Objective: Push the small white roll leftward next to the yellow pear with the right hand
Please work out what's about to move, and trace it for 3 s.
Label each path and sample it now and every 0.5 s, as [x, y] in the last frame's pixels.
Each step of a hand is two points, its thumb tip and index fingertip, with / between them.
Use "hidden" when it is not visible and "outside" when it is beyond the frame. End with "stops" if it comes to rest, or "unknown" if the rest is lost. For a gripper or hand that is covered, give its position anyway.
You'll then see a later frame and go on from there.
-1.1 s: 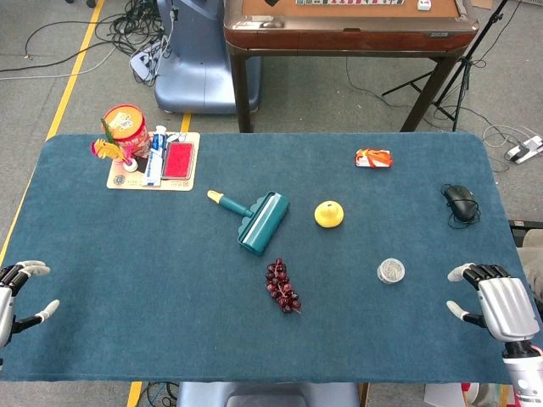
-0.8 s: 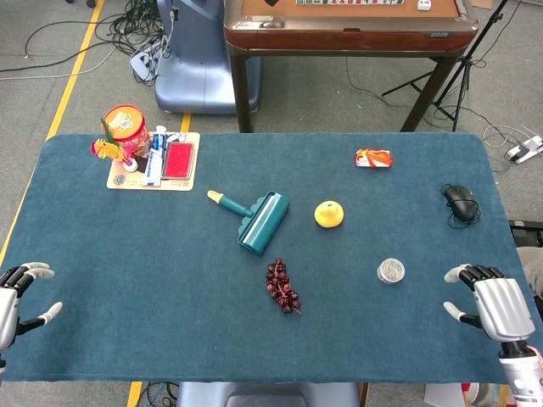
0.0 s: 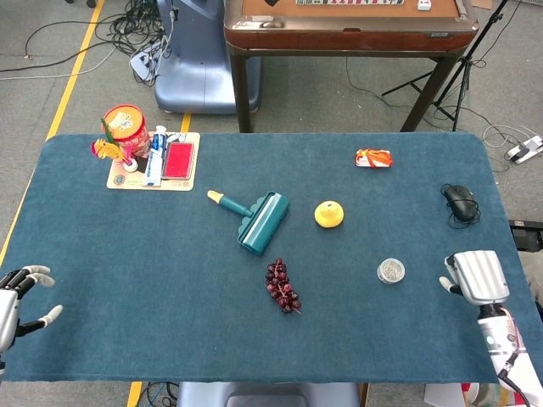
small round clear container of paper clips: [390, 270] [390, 270] [388, 270] [374, 267] [344, 262] [325, 254] [314, 248]
right robot hand: [440, 279]/[447, 263] [423, 278]/[427, 260] [407, 272]/[410, 255] [388, 269]/[386, 252] [357, 268]/[353, 250] [336, 262]/[334, 245] [326, 259]/[325, 242]

